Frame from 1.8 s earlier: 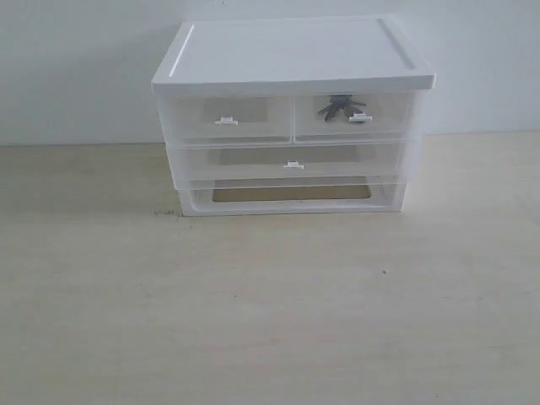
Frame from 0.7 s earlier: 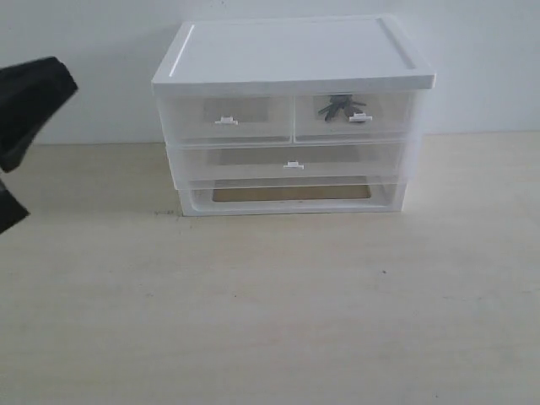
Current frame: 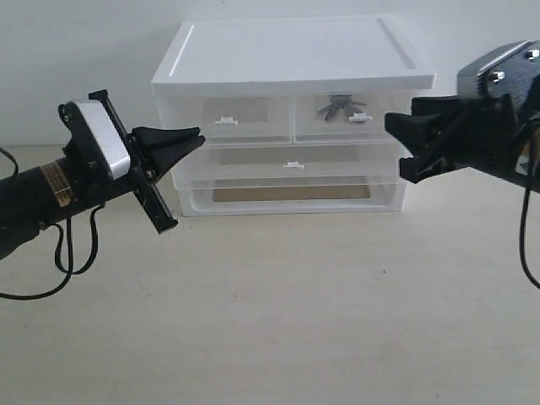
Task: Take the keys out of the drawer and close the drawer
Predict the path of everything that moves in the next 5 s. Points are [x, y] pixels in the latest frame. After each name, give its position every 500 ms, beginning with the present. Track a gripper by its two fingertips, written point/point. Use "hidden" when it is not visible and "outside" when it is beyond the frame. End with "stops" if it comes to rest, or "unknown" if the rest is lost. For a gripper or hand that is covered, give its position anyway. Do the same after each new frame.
robot's left gripper: [206, 135]/[208, 139] [212, 120]/[213, 123] [212, 119]/[213, 123] [212, 110]/[213, 113] [212, 112]/[213, 115] stops
robot's right gripper: [385, 121]/[411, 106] [367, 138]/[389, 112] [363, 136]/[382, 106] [357, 142]/[375, 114] [371, 122]/[373, 120] [383, 114]/[383, 114] [364, 99]/[383, 97] [354, 103]/[376, 114] [347, 109]/[367, 123] [331, 116]/[347, 131] [348, 110]/[364, 125]

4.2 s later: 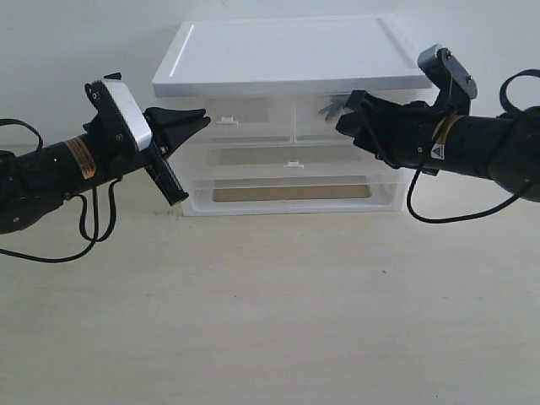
small clear plastic drawer: [356, 116] [356, 116] [356, 116] [358, 117] [361, 120] [364, 120] [367, 119] stops
robot's left gripper: [210, 114]/[212, 117] [210, 114]/[212, 117] [210, 114]/[212, 117] [210, 114]/[212, 117] [210, 114]/[212, 117] [225, 113]/[227, 116] stops
robot's right gripper: [340, 122]/[358, 136] [331, 114]/[348, 129] [349, 109]/[365, 124] [358, 116]/[363, 120] [368, 127]/[368, 127] [360, 146]/[360, 146] [354, 170]/[383, 153] [366, 159]/[383, 120] [377, 157]/[380, 118] [377, 144]/[381, 105] [369, 160]/[370, 144]

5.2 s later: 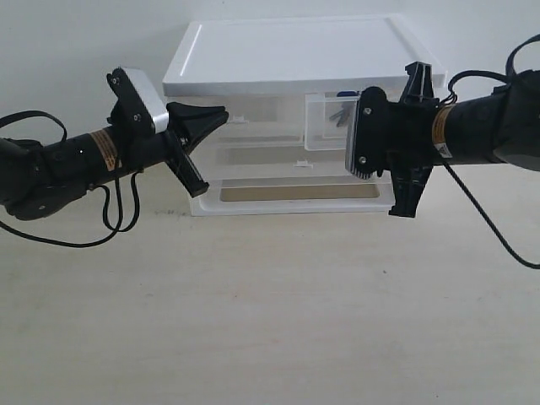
bunch of keys with blue fob: [351, 110] [351, 109] [352, 109] [352, 109] [352, 109] [352, 108] [352, 107] hidden [360, 124] stops
small clear plastic drawer: [369, 119] [369, 119] [369, 118] [370, 118] [370, 118] [369, 117] [369, 117] [372, 121] [381, 130] stops
robot's right gripper: [366, 154]/[368, 138] [375, 140]/[378, 124] [373, 140]/[376, 123] [371, 138]/[374, 122] [370, 120]/[373, 104] [366, 137]/[369, 121] [368, 126]/[368, 124] [367, 135]/[367, 134] [386, 159]/[386, 159] [388, 61]/[430, 24] [370, 112]/[395, 81]

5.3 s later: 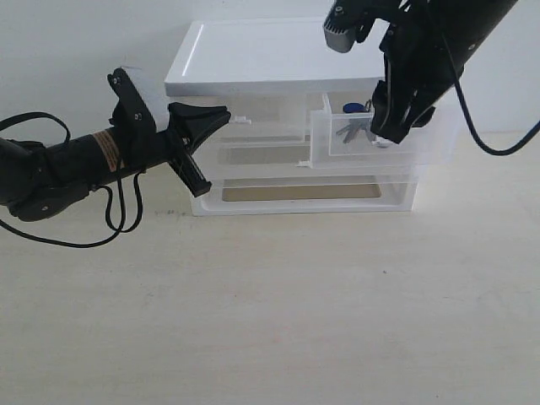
bunch of keys with blue fob: [360, 124] [360, 124] [365, 131] [373, 138] [375, 141] stops
small clear plastic drawer: [381, 130] [381, 130] [387, 136] [396, 142] stops
robot's right gripper: [376, 134]/[392, 99] [377, 130]/[382, 116] [392, 135]/[394, 126] [390, 152]/[391, 147] [412, 154]/[420, 126] [366, 57]/[394, 37] [360, 134]/[406, 109] [352, 143]/[379, 130] [361, 135]/[377, 125] [380, 81]/[380, 81] [356, 138]/[382, 125]

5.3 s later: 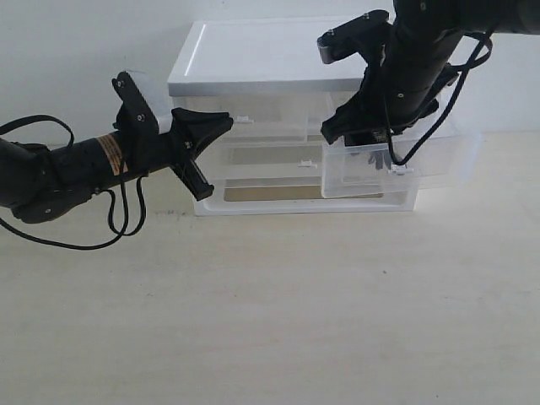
bunch of keys with blue fob: [376, 144] [375, 144] [375, 132] [370, 83] [347, 88] [321, 235] [321, 279] [323, 298] [325, 301] [323, 285] [322, 283]
robot's right gripper: [348, 151]/[389, 130] [361, 147]/[379, 137] [362, 115]/[381, 104] [373, 60]/[393, 48] [338, 20]/[364, 6] [318, 211]/[338, 195] [308, 229]/[324, 211] [314, 231]/[334, 210] [328, 341]/[328, 340] [321, 353]/[321, 353] [343, 287]/[343, 287]

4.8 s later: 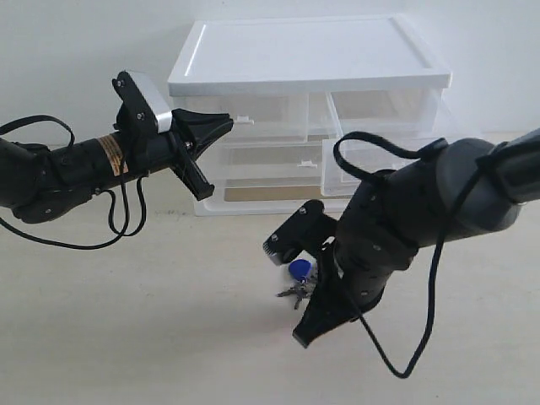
small clear plastic drawer: [397, 145] [397, 145] [397, 145] [393, 138] [383, 126] [374, 118] stops
robot's left gripper: [232, 121]/[234, 123] [232, 121]/[234, 123] [232, 121]/[234, 123] [232, 121]/[234, 123] [232, 121]/[234, 123] [232, 121]/[234, 123] [238, 102]/[239, 105] [181, 59]/[184, 62] outside outside outside
robot's right gripper: [339, 310]/[339, 310] [318, 269]/[318, 269] [338, 202]/[338, 202] [384, 158]/[385, 158] [386, 115]/[386, 115] [352, 136]/[352, 135] [382, 85]/[382, 85] outside outside [471, 147]/[472, 147] [361, 120]/[362, 120]

